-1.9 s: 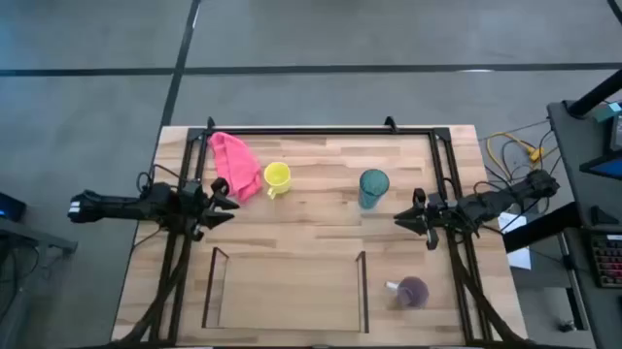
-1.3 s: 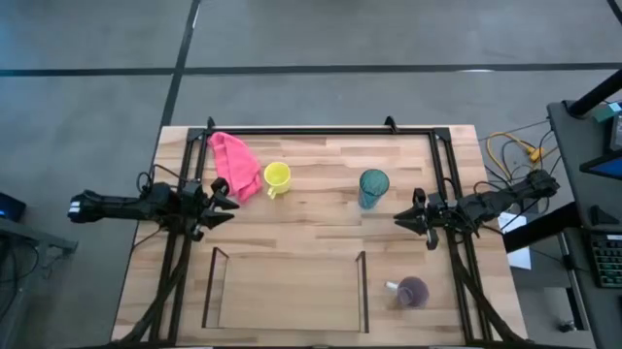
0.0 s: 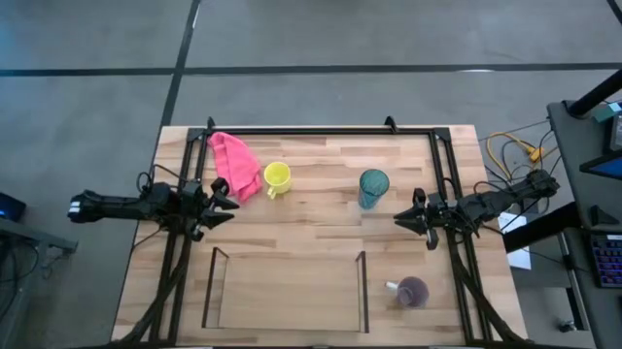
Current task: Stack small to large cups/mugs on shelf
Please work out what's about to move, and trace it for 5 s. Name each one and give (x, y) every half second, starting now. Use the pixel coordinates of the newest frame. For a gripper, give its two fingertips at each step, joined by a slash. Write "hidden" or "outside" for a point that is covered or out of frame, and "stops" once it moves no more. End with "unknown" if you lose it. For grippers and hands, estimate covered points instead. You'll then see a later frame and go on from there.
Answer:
robot's left gripper: (238, 208)/(234, 216) (238, 208)/(234, 216) (239, 209)/(234, 216) (231, 193)/(228, 200) (219, 180)/(215, 188) (219, 177)/(215, 184) (217, 175)/(213, 182) (243, 173)/(243, 179) (277, 183)/(281, 189) (282, 175)/(288, 180) (288, 176)/(293, 181)
robot's right gripper: (394, 221)/(393, 217) (393, 214)/(393, 210) (396, 195)/(396, 193) (397, 194)/(397, 192) (399, 192)/(399, 190) (399, 192)/(398, 190) (401, 191)/(399, 189) (416, 178)/(412, 173) (419, 175)/(418, 169) (416, 178)/(415, 172) (413, 180)/(413, 174)

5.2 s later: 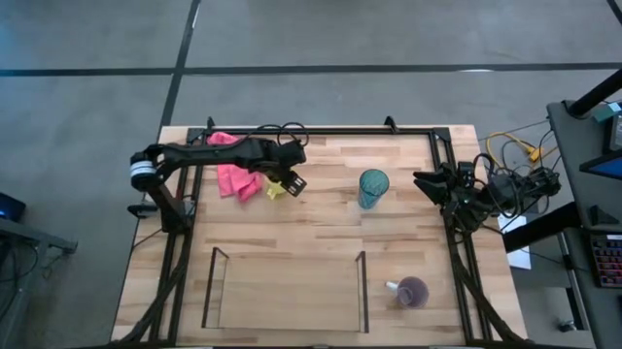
yellow mug: (277, 179) (277, 179) (276, 179) (270, 203) (262, 238) (251, 272) (241, 288) (238, 290) (238, 290) (242, 288) hidden
robot's left gripper: (288, 174)/(293, 178) (287, 176)/(292, 180) (290, 180)/(290, 180) (285, 203)/(285, 203) (278, 242)/(278, 242) (264, 271)/(264, 271) (250, 287)/(250, 287) (251, 291)/(251, 291) (251, 291)/(251, 291) (254, 286)/(254, 286) (260, 285)/(260, 285)

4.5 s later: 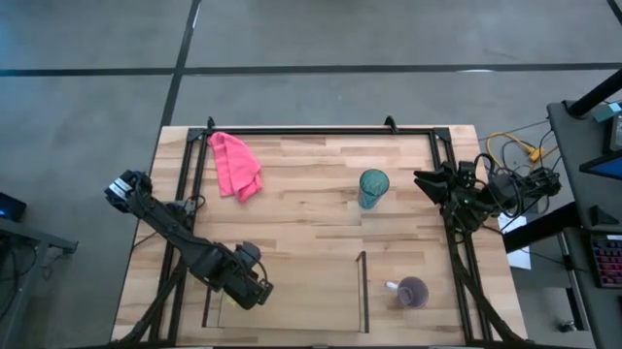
robot's left gripper: (254, 286)/(254, 286) (260, 285)/(260, 285) (261, 291)/(261, 291) (261, 292)/(261, 292) (257, 292)/(262, 295) (262, 289)/(266, 292) (254, 288)/(259, 291) (281, 261)/(285, 265) (324, 222)/(327, 227) (332, 207)/(335, 212) (332, 207)/(334, 213)
robot's right gripper: (414, 179)/(413, 173) (414, 179)/(413, 172) (414, 179)/(413, 172) (414, 179)/(413, 172) (414, 179)/(413, 172) (414, 179)/(413, 172) (414, 179)/(413, 172) (413, 179)/(413, 173) (407, 202)/(404, 194) (409, 235)/(409, 228) (416, 260)/(421, 253)

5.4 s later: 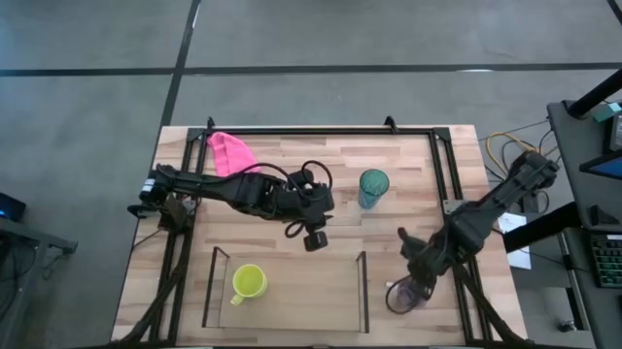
purple mug: (410, 293) (410, 293) (410, 293) (410, 293) (410, 291) (411, 280) (397, 259) (376, 238) (345, 252) (314, 267) (302, 277)
robot's left gripper: (330, 208)/(332, 214) (331, 208)/(332, 214) (331, 207)/(332, 214) (331, 206)/(333, 212) (333, 202)/(335, 209) (333, 201)/(335, 208) (337, 207)/(338, 213) (337, 203)/(338, 210) (303, 184)/(306, 190) (285, 166)/(288, 172) (273, 161)/(276, 167)
robot's right gripper: (417, 284)/(422, 275) (417, 285)/(422, 276) (415, 287)/(420, 278) (414, 287)/(417, 280) (415, 284)/(416, 281) (422, 274)/(423, 274) (405, 247)/(406, 246) (386, 219)/(386, 219) (354, 234)/(354, 234) (315, 255)/(315, 255) (302, 261)/(302, 261)

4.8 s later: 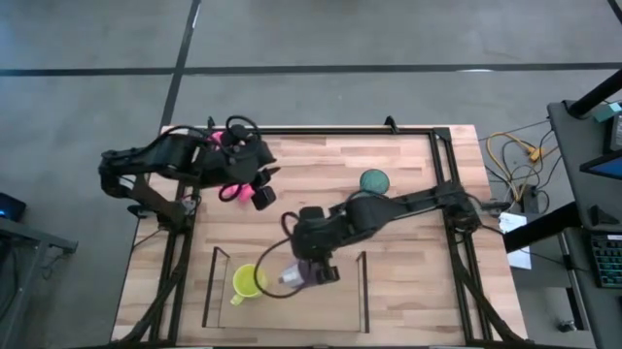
purple mug: (303, 274) (301, 281) (301, 282) (301, 283) (302, 282) (301, 282) (299, 282) (296, 281) (294, 286) (294, 291) (294, 292)
robot's right gripper: (304, 256)/(304, 256) (300, 265)/(300, 265) (297, 268)/(297, 268) (304, 267)/(304, 266) (305, 266)/(305, 266) (305, 267)/(305, 266) (304, 270)/(303, 264) (297, 272)/(296, 267) (297, 278)/(295, 273) (295, 279)/(293, 273) (296, 270)/(294, 264)

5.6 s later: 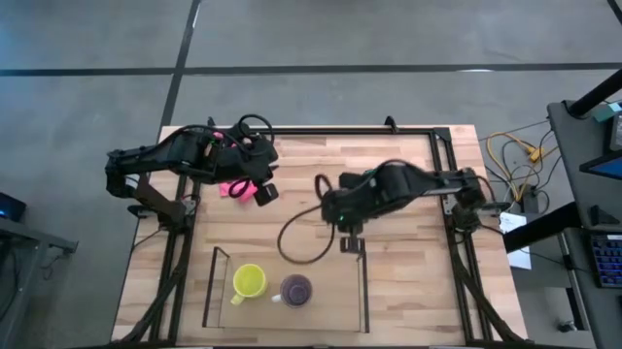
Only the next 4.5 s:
tall teal cup: (372, 188) (372, 188) (372, 188) (370, 187) (365, 184) (361, 182) (352, 200) (345, 232) (341, 259) (339, 277)
robot's left gripper: (275, 158)/(278, 164) (276, 163)/(279, 168) (276, 163)/(279, 168) (276, 161)/(279, 166) (277, 160)/(279, 166) (277, 160)/(279, 166) (277, 160)/(279, 166) (276, 159)/(279, 165) (277, 159)/(280, 165) (288, 167)/(290, 173)
robot's right gripper: (336, 223)/(337, 217) (366, 196)/(368, 191) (382, 197)/(383, 193) (369, 199)/(370, 196) (371, 198)/(371, 196) (362, 190)/(362, 190) (359, 202)/(359, 202) (358, 239)/(358, 239) (363, 269)/(363, 269) (359, 289)/(359, 289)

